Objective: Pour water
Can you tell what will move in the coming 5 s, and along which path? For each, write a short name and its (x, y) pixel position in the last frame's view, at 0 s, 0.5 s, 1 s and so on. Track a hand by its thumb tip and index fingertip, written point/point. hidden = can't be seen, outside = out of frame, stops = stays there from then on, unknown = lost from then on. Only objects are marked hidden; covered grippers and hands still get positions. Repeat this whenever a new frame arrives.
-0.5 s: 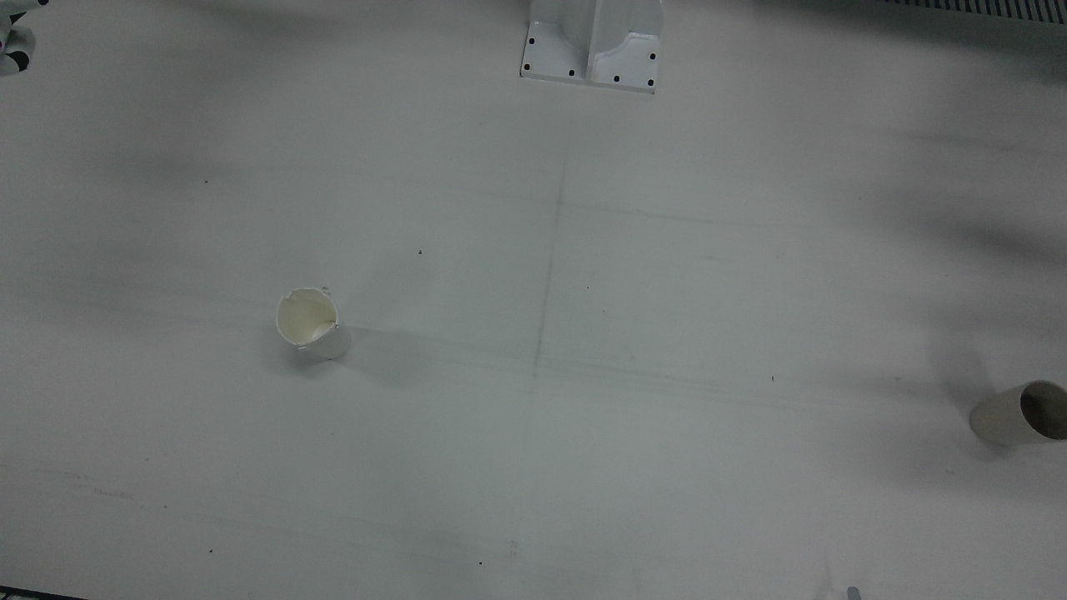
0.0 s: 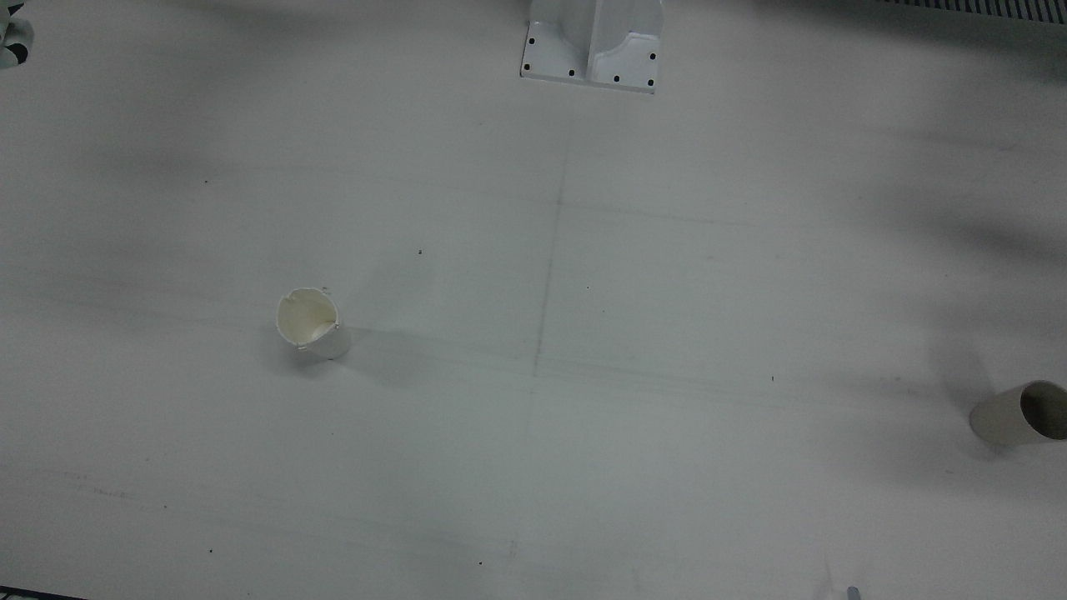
gray-beige cup: (1020, 413) (1020, 413) (1020, 413) (1020, 413) (1020, 413) (1020, 413) (1019, 413) (1016, 412) (1013, 411) (1018, 404) (1032, 391)
right robot hand: outside outside outside outside outside outside outside outside outside (990, 343)/(991, 428) (999, 354)/(1010, 413)

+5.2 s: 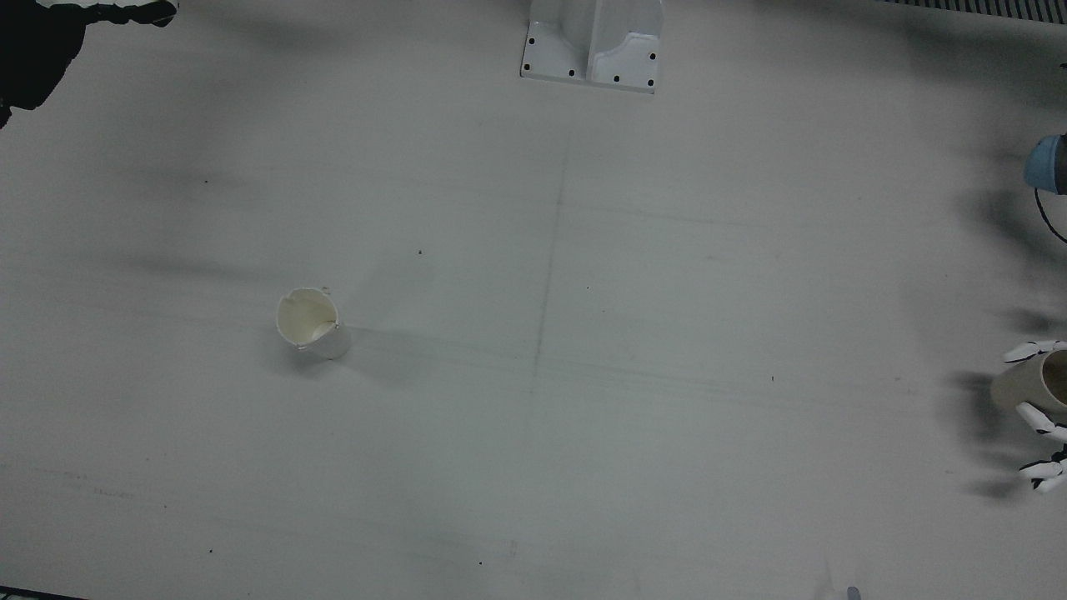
white paper cup: (312, 323) (312, 323) (312, 323) (312, 323) (312, 323) (314, 320) (317, 315) (318, 308) (302, 292) (285, 275) (273, 263)
gray-beige cup: (1039, 385) (1046, 379) (1054, 374) (1059, 371) (1061, 370) (1062, 370) (1063, 370) (1053, 369) (965, 363) (878, 356) (814, 352)
left robot hand: outside outside (318, 243)/(222, 362) (326, 253)/(233, 369) (337, 269)/(252, 382) (347, 278)/(280, 370) (357, 284)/(312, 349) (363, 289)/(338, 328) (347, 280)/(320, 310) (332, 270)/(303, 293) (320, 263)/(290, 280)
right robot hand: (1004, 358)/(1019, 407) (1013, 352)/(1029, 400) (1023, 346)/(1038, 394) (1029, 343)/(1044, 392) (1033, 343)/(1046, 392) (1035, 344)/(1048, 392) (1036, 344)/(1049, 392) (1026, 344)/(1039, 391) (936, 335)/(942, 381) (845, 326)/(844, 371) (779, 320)/(774, 363)

